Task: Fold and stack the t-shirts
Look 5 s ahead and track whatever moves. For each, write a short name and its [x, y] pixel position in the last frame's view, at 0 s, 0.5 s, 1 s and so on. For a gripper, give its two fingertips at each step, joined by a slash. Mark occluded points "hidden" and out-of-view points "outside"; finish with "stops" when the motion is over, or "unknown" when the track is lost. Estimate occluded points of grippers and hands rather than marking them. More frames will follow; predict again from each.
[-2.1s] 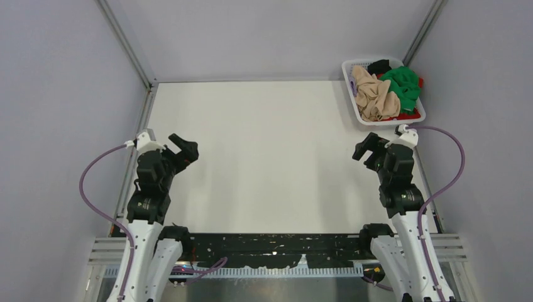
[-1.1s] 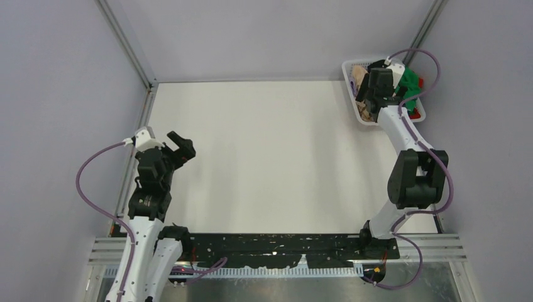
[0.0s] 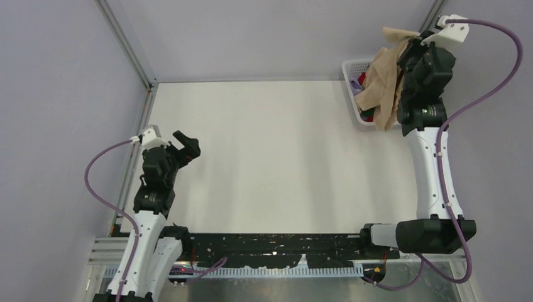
beige t-shirt: [384, 80] [367, 73] [273, 108] [269, 148] [280, 174] [280, 174] [280, 174] [280, 174] [280, 174] [280, 171] [283, 150]
robot's left gripper: [175, 151]/[195, 139] [186, 148]/[205, 139] [172, 157]/[192, 144] [168, 173]/[187, 156] [195, 193]/[216, 181] [204, 211]/[223, 203] [214, 207]/[224, 204] [219, 204]/[220, 204] [220, 205]/[220, 205] [220, 200]/[220, 200] [212, 123]/[213, 123]
robot's right gripper: [414, 39]/[416, 40] [384, 9]/[386, 8] [294, 45]/[295, 44] [328, 122]/[353, 126] [345, 140]/[370, 148] [342, 164]/[365, 172] [338, 168]/[362, 177] [337, 184]/[359, 192] [329, 197]/[344, 202] [333, 189]/[335, 190] [355, 113]/[357, 113]

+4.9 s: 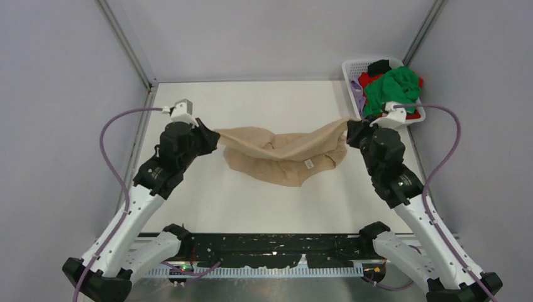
beige t-shirt: [285, 154] [268, 117] [285, 156] [280, 166] [274, 166] [272, 174] [272, 174] [272, 174] [267, 174] [256, 174] [252, 174]
robot's left gripper: [217, 135]/[217, 135] [154, 72]/[155, 72] [102, 105]/[103, 106] [171, 57]/[172, 57] [209, 83]/[222, 82] [201, 91]/[223, 84] [216, 175]/[238, 168] [211, 168]/[231, 156] [228, 127]/[244, 113] [243, 111]/[258, 98] [215, 147]/[234, 136]
robot's right gripper: [350, 121]/[352, 122] [413, 62]/[415, 62] [475, 88]/[477, 86] [405, 52]/[407, 52] [321, 83]/[325, 83] [305, 88]/[327, 90] [299, 136]/[319, 136] [293, 155]/[313, 156] [266, 181]/[284, 176] [230, 194]/[245, 182] [273, 142]/[293, 140]

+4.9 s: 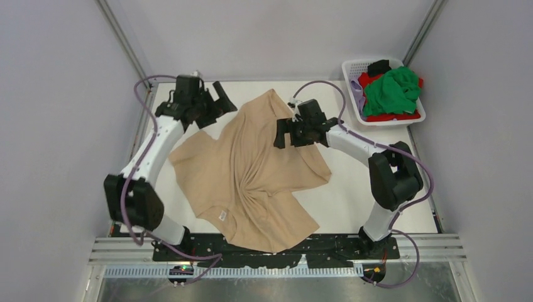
beige t-shirt: [252, 174] [252, 172] [255, 155] [253, 151] [253, 151] [257, 159] [258, 160] [258, 160] [258, 160] [258, 160] [259, 153]
robot's left gripper: [217, 121]/[237, 109] [214, 188]/[232, 174] [224, 128]/[240, 115] [205, 142]/[225, 131] [213, 141]/[232, 130] [212, 151]/[228, 137] [206, 154]/[221, 139] [198, 153]/[214, 137] [208, 139]/[227, 128] [213, 145]/[231, 133] [217, 142]/[232, 127]
robot's right gripper: [273, 147]/[293, 144] [266, 142]/[285, 140] [279, 159]/[298, 159] [290, 163]/[312, 160] [303, 164]/[326, 161] [320, 170]/[343, 171] [358, 181]/[381, 191] [358, 166]/[380, 178] [322, 155]/[345, 160] [312, 130]/[332, 137] [307, 106]/[324, 116]

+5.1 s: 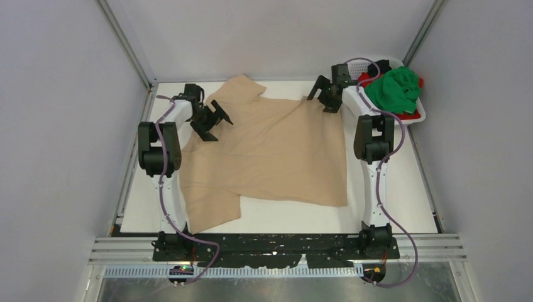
robot's left gripper: [217, 139]/[231, 124] [213, 132]/[227, 115] [201, 150]/[222, 138] [191, 219]/[214, 211] [195, 229]/[214, 219] [204, 220]/[208, 218] [209, 218]/[210, 217] [209, 220]/[210, 219] [210, 220]/[211, 220] [217, 232]/[218, 232] [230, 204]/[230, 204]
robot's right gripper: [307, 100]/[323, 110] [307, 92]/[323, 102] [307, 105]/[330, 108] [335, 141]/[355, 151] [330, 138]/[349, 147] [334, 141]/[353, 151] [339, 170]/[360, 184] [340, 197]/[351, 206] [340, 194]/[341, 195] [350, 197]/[351, 197] [340, 185]/[341, 186]

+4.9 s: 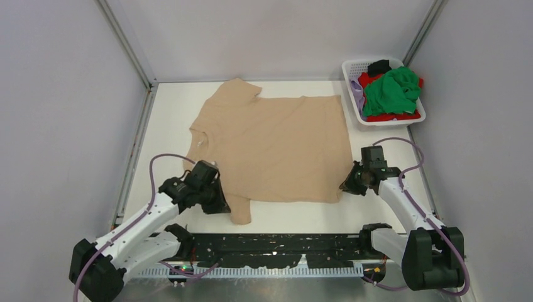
beige t-shirt: [266, 148] [268, 141] [268, 136] [267, 133] [267, 131] [267, 131] [268, 132] [271, 141] [278, 162] [281, 176] [281, 182]
robot's left gripper: [228, 210]/[228, 210] [230, 168]/[230, 167] [223, 139]/[223, 139] [223, 127]/[224, 127] [222, 119]/[222, 118] [210, 112]/[227, 100] [217, 140]/[233, 127] [219, 161]/[237, 150] [224, 197]/[244, 188] [224, 208]/[244, 199] [224, 214]/[244, 205]
robot's right gripper: [341, 188]/[342, 188] [339, 166]/[340, 166] [341, 152]/[341, 153] [341, 146]/[342, 147] [342, 140]/[343, 141] [343, 127]/[359, 143] [295, 140]/[315, 144] [304, 159]/[326, 160] [318, 186]/[341, 187] [321, 204]/[345, 206] [322, 210]/[346, 214]

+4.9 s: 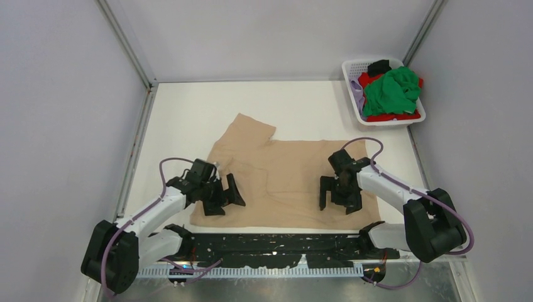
robot's left gripper: [224, 213]/[244, 204] [220, 215]/[241, 206] [224, 147]/[245, 139] [230, 109]/[249, 99] [232, 119]/[248, 106] [238, 121]/[254, 108] [229, 127]/[247, 116] [228, 132]/[247, 124] [232, 138]/[248, 134] [238, 139]/[244, 138] [241, 138]/[241, 138]
robot's right gripper: [322, 210]/[346, 213] [320, 201]/[344, 205] [322, 163]/[345, 168] [331, 155]/[353, 163] [332, 153]/[353, 161] [334, 154]/[355, 162] [335, 155]/[356, 164] [335, 155]/[357, 164] [335, 155]/[356, 164] [335, 155]/[356, 164] [339, 152]/[361, 161]

